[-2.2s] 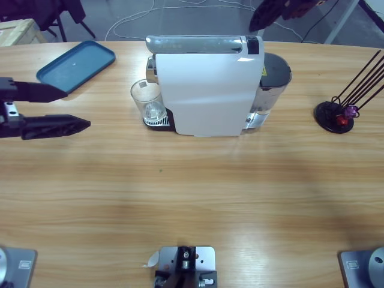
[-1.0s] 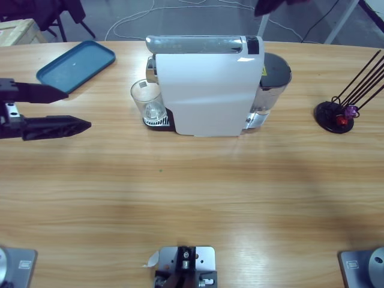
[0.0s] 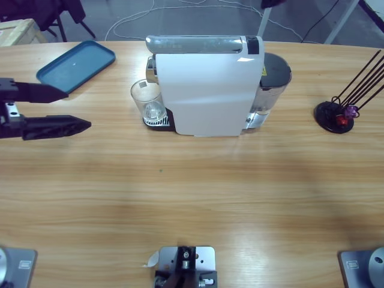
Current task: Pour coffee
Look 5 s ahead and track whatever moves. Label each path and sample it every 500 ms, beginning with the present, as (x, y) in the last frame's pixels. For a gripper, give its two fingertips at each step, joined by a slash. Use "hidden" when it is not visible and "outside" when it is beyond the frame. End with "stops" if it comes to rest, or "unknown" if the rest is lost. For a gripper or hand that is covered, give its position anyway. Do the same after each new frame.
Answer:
left gripper: (69, 95)/(91, 124) (73, 97)/(96, 125) (74, 98)/(97, 125) (74, 98)/(97, 126) (74, 100)/(96, 128) (75, 99)/(98, 127) (77, 99)/(99, 126) stops
right gripper: (261, 6)/(262, 9) (253, 25)/(254, 28) (250, 37)/(251, 40) outside (260, 1)/(260, 4) (260, 8)/(260, 11) (254, 20)/(254, 23) (250, 28)/(251, 31) (250, 32)/(251, 35) (251, 35)/(251, 38) (252, 25)/(252, 28)

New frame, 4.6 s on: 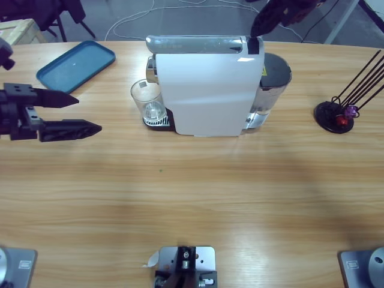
left gripper: (79, 101)/(102, 128) (78, 102)/(100, 129) (76, 102)/(99, 130) (76, 106)/(98, 134) (79, 116)/(100, 144) (78, 118)/(99, 145) (77, 110)/(99, 136) (78, 109)/(100, 136) (79, 114)/(101, 141) (73, 111)/(97, 138) (79, 103)/(102, 131)
right gripper: (251, 36)/(251, 39) (252, 23)/(253, 26) (253, 10)/(254, 13) (257, 2)/(258, 5) (314, 70)/(313, 74) (328, 117)/(304, 147) (329, 128)/(300, 162) (329, 126)/(300, 158) stops

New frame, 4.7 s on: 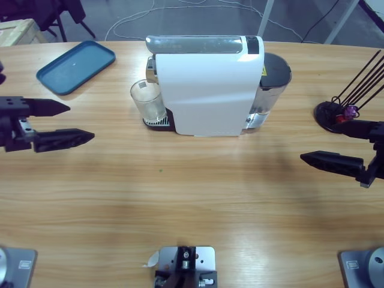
clear glass cup: (149, 101) (149, 101) (149, 101) (149, 101) (149, 101) (149, 101) (149, 100) (121, 81) (79, 53) (63, 43) (68, 55)
left gripper: (70, 109)/(95, 135) (86, 100)/(106, 128) (101, 91)/(118, 120) (116, 82)/(129, 111) (132, 80)/(145, 107) (144, 82)/(156, 108) (148, 81)/(161, 104) (120, 64)/(132, 76) (79, 36)/(88, 41) (64, 27)/(70, 30) (68, 37)/(75, 41)
right gripper: (330, 127)/(300, 156) (327, 130)/(296, 158) (323, 133)/(293, 160) (320, 136)/(289, 162) (319, 138)/(289, 163) (318, 138)/(288, 164) (318, 139)/(287, 164) (317, 139)/(287, 164) (317, 139)/(286, 165) (314, 139)/(284, 164) (312, 138)/(282, 163)

